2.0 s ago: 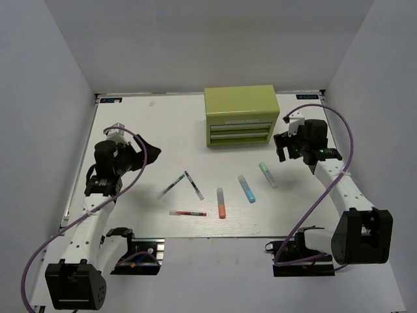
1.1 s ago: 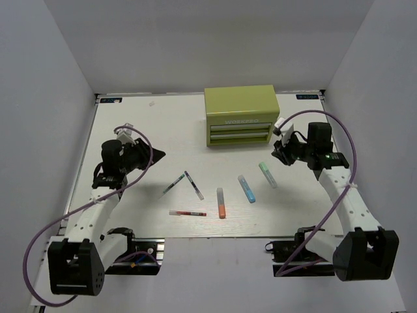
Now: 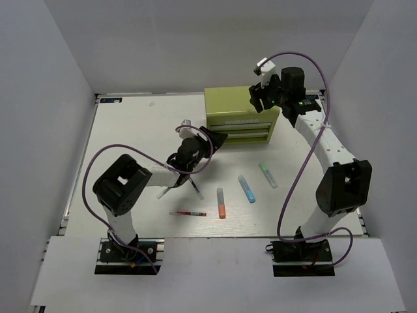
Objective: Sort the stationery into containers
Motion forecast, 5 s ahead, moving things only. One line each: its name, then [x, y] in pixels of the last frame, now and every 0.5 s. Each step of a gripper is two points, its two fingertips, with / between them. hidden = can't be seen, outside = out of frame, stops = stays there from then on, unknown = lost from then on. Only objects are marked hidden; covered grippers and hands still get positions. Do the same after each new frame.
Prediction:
robot's left gripper: [217, 142]/[226, 134] [222, 131]/[228, 124] [222, 131]/[226, 126] [222, 131]/[226, 126] [223, 130]/[226, 125] [224, 131]/[226, 124] [225, 128]/[226, 124] stops
robot's right gripper: [250, 101]/[262, 91] [249, 105]/[258, 97] [248, 108]/[257, 100] [248, 108]/[257, 101] [248, 109]/[258, 101] [249, 113]/[258, 105] stops

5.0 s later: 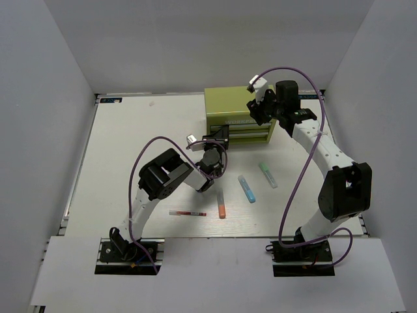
robot's left gripper: [227, 127]/[228, 126] [228, 128]/[228, 127] [229, 133]/[229, 132] [230, 138]/[230, 137] [231, 142]/[231, 141] [229, 154]/[235, 147] [219, 155]/[231, 150] [199, 169]/[215, 168] [194, 180]/[211, 180] [203, 183]/[219, 184] [209, 184]/[225, 187]
robot's right gripper: [251, 115]/[259, 107] [251, 115]/[259, 107] [252, 114]/[260, 106] [252, 114]/[260, 106] [251, 115]/[261, 106] [251, 119]/[262, 108] [262, 150]/[277, 134] [265, 182]/[273, 175] [264, 187]/[273, 180] [265, 185]/[274, 179] [264, 176]/[269, 173]

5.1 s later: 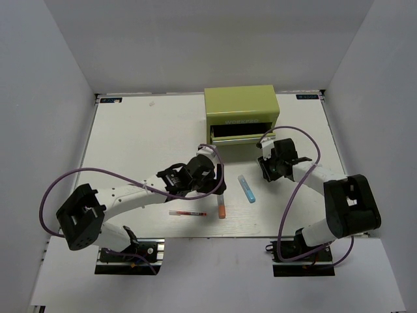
green highlighter: hidden [254, 175] [249, 139] [245, 120] [246, 134] stops
orange highlighter: [221, 203] [221, 203] [221, 203] [221, 203] [221, 203] [223, 202] [223, 198] [227, 175] [234, 136] hidden hidden
robot's left gripper: [209, 184]/[225, 187] [209, 186]/[225, 189] [209, 191]/[225, 195] [208, 197]/[224, 201] [212, 196]/[227, 200] [220, 196]/[229, 198] [221, 196]/[225, 197] [236, 166]/[240, 167] [239, 127]/[243, 130] [246, 119]/[248, 123] [242, 114]/[249, 126]
robot's right gripper: [264, 176]/[269, 173] [261, 181]/[262, 179] [254, 142]/[255, 139] [251, 124]/[252, 120] [253, 132]/[254, 120] [254, 128]/[257, 116] [258, 138]/[267, 124] [268, 150]/[272, 146] [271, 167]/[271, 167] [270, 171]/[270, 171] [264, 177]/[270, 170]

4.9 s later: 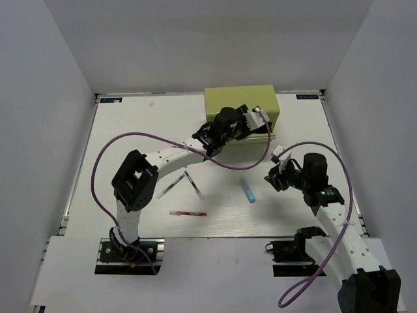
blue highlighter: [246, 189] [246, 189] [246, 189] [245, 183] [240, 164] [237, 129] [233, 128] hidden hidden hidden hidden
robot's left gripper: [243, 115]/[249, 124] [237, 107]/[250, 121] [186, 143]/[206, 145] [170, 179]/[189, 172] [171, 185]/[191, 187] [167, 182]/[187, 190] [167, 181]/[185, 189] [186, 181]/[186, 181] [186, 179]/[186, 179] [190, 169]/[206, 168] [209, 160]/[218, 154]
robot's right gripper: [264, 177]/[271, 169] [256, 186]/[262, 177] [242, 193]/[250, 181] [242, 186]/[245, 182] [236, 165]/[238, 160] [233, 128]/[235, 122] [237, 126]/[239, 113] [235, 140]/[235, 140] [235, 143]/[235, 143] [240, 130]/[240, 130] [240, 128]/[240, 128]

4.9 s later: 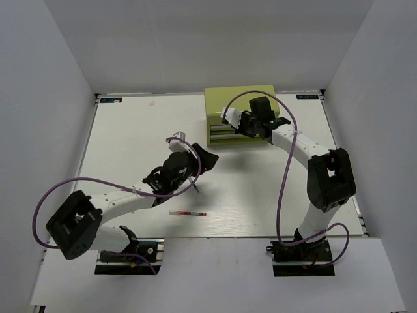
robot's left gripper: [205, 161]/[217, 156] [218, 153]/[224, 147] [227, 140]/[232, 133] [226, 142]/[231, 136] [226, 141]/[230, 134] [226, 138]/[228, 133] [227, 137]/[228, 133] [229, 134]/[229, 133] [229, 138]/[229, 137] [231, 144]/[231, 142] [229, 151]/[231, 143]
robot's right gripper: [240, 128]/[240, 128] [243, 111]/[252, 94] [248, 103]/[248, 103] [247, 99]/[247, 99] [247, 100]/[247, 100] [248, 103]/[248, 103] [248, 103]/[248, 103] [248, 103]/[248, 103] [247, 102]/[247, 102] [247, 101]/[247, 101] [245, 103]/[248, 98]

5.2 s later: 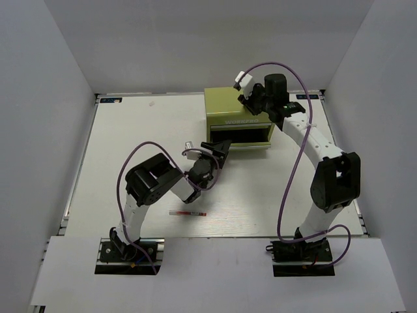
purple pen: hidden [194, 185] [194, 185] [194, 185] [194, 185] [192, 186] [201, 170] [218, 142] [228, 146] hidden hidden
green pen: hidden hidden hidden hidden [167, 192] [145, 218] hidden [134, 231] stops
robot's left gripper: [227, 150]/[230, 141] [229, 158]/[237, 150] [185, 177]/[199, 168] [161, 186]/[168, 183] [152, 196]/[165, 190] [153, 196]/[167, 191] [159, 189]/[172, 189] [167, 188]/[178, 189] [171, 189]/[185, 191] [190, 191]/[202, 201] [197, 197]/[201, 207]
robot's right gripper: [244, 104]/[248, 99] [244, 130]/[255, 111] [235, 146]/[236, 144] [205, 189]/[207, 182] [191, 191]/[196, 181] [192, 189]/[195, 185] [204, 175]/[204, 175] [224, 141]/[224, 141] [233, 131]/[233, 131] [236, 137]/[236, 128] [238, 134]/[240, 124]

